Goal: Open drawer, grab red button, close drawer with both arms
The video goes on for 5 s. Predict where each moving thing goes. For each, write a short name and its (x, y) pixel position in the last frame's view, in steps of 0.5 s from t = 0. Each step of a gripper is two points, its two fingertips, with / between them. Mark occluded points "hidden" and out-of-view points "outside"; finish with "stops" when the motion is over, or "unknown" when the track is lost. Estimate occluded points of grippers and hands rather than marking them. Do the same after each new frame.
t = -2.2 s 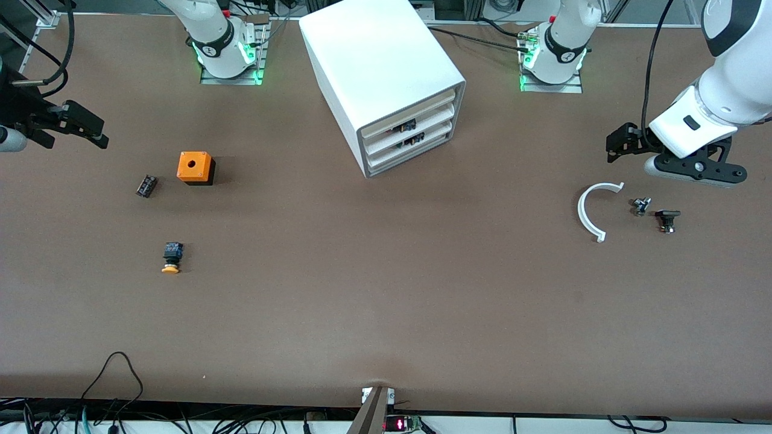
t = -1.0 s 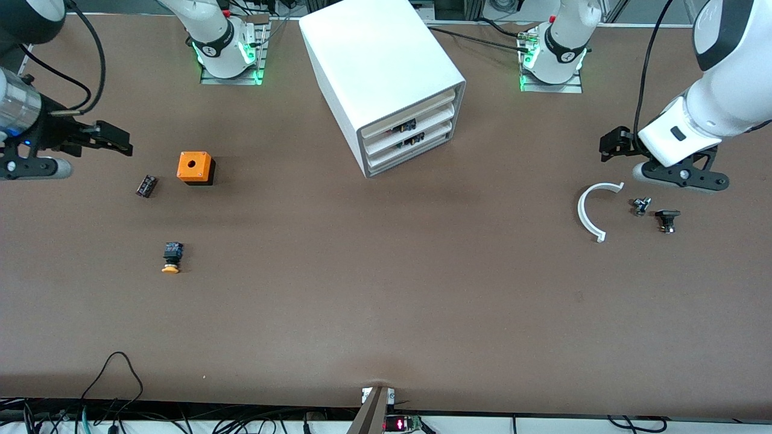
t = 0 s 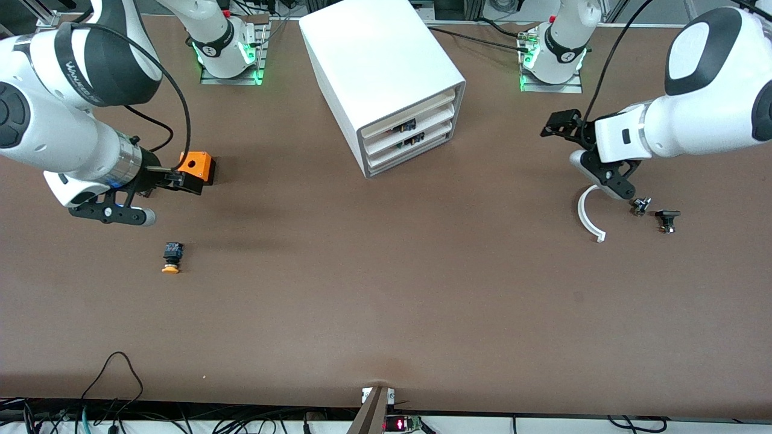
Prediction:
white drawer: (391, 82) (391, 82) (391, 82) (391, 82) (391, 82) (391, 82) (391, 82) (391, 84) (395, 94) (403, 111) (411, 128)
red push button: (403, 125) (403, 125) (403, 125) (403, 125) (403, 125) (403, 125) (403, 125) (403, 127) (405, 133) (410, 146) (417, 162)
robot's left gripper: (544, 133)/(574, 157) (502, 122)/(521, 146) (479, 124)/(486, 147) (455, 123)/(459, 139) (442, 124)/(442, 135) (437, 120)/(437, 130) (431, 116)/(431, 125) (429, 119)/(429, 121) (433, 126)/(432, 129) (441, 140)/(440, 143) (451, 159)/(451, 162)
robot's right gripper: (156, 185)/(197, 191) (188, 190)/(227, 200) (224, 190)/(261, 204) (268, 190)/(302, 208) (285, 192)/(317, 213) (305, 186)/(336, 208) (319, 184)/(348, 208) (331, 183)/(358, 209) (357, 181)/(383, 208) (378, 178)/(401, 206) (399, 170)/(421, 197)

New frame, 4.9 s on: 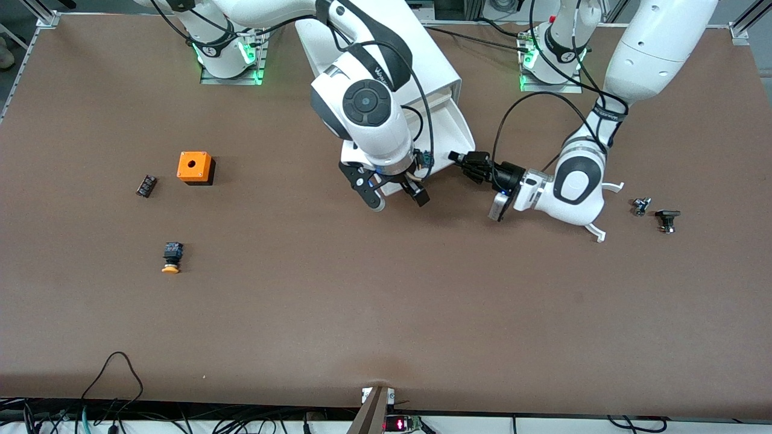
white drawer: (410, 127) (415, 135) (419, 144) stops
red push button: (416, 160) (420, 168) (424, 175) (425, 178) (425, 177) (415, 175) (351, 199) (287, 225) (240, 245) (225, 252) (209, 259)
robot's left gripper: (448, 155)/(448, 157) (458, 172)/(458, 174) (465, 174)/(465, 183) (484, 173)/(484, 183) (495, 169)/(504, 179) (512, 169)/(534, 178) (527, 174)/(567, 179) (500, 202)/(538, 190) (463, 216)/(496, 204) (442, 215)/(474, 203) (431, 203)/(462, 192)
robot's right gripper: (396, 172)/(418, 199) (410, 165)/(432, 192) (423, 166)/(442, 192) (427, 167)/(444, 192) (429, 171)/(438, 183) (421, 165)/(431, 177) (360, 187)/(375, 194) (277, 214)/(295, 216) (227, 244)/(244, 241) (199, 258)/(215, 255) (201, 257)/(215, 254)

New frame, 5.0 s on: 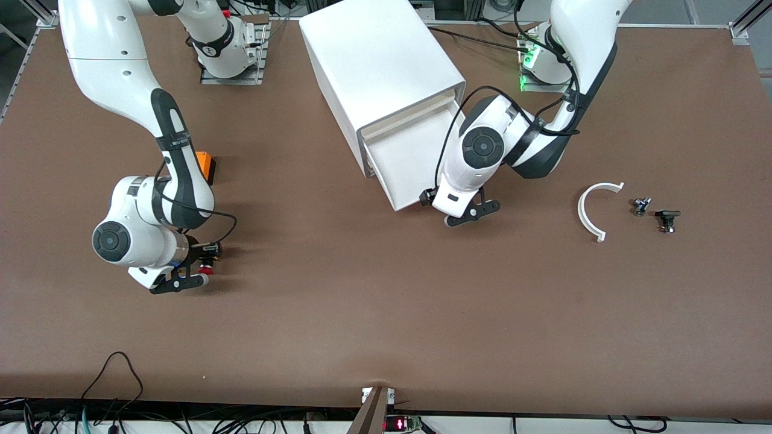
white drawer: (420, 147) (411, 128) (403, 112) (398, 102) (394, 94) (392, 86) stops
robot's left gripper: (430, 201)/(461, 191) (416, 182)/(447, 171) (409, 167)/(441, 158) (403, 159)/(434, 150) (398, 151)/(430, 142) (398, 144)/(430, 135) (397, 142)/(428, 133) (407, 153)/(440, 144) (466, 171)/(504, 169) (520, 192)/(560, 199) (570, 206)/(612, 222)
robot's right gripper: (202, 256)/(216, 254) (203, 258)/(217, 256) (205, 259)/(219, 256) (203, 259)/(222, 256) (190, 267)/(223, 263) (171, 267)/(206, 262) (145, 255)/(183, 253) (123, 232)/(163, 233) (105, 210)/(146, 212) (99, 187)/(143, 191) (91, 160)/(136, 165)

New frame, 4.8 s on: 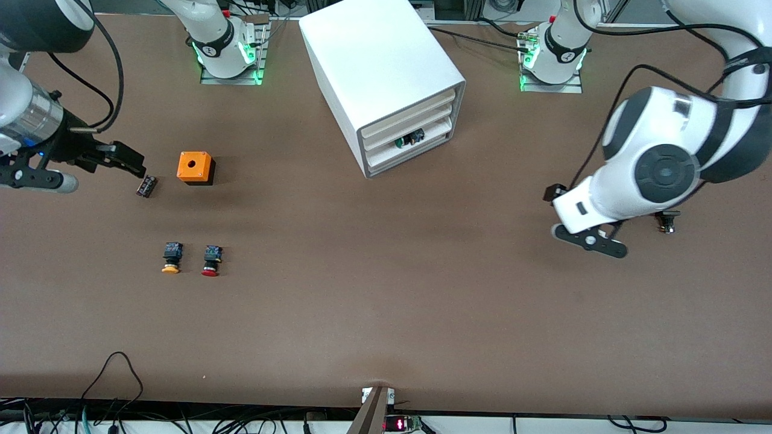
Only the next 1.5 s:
robot's left gripper: (554, 202)/(595, 215) (572, 202)/(613, 221) (598, 167)/(643, 184) (635, 173)/(683, 178)
robot's right gripper: (96, 169)/(141, 174) (84, 152)/(132, 155) stops

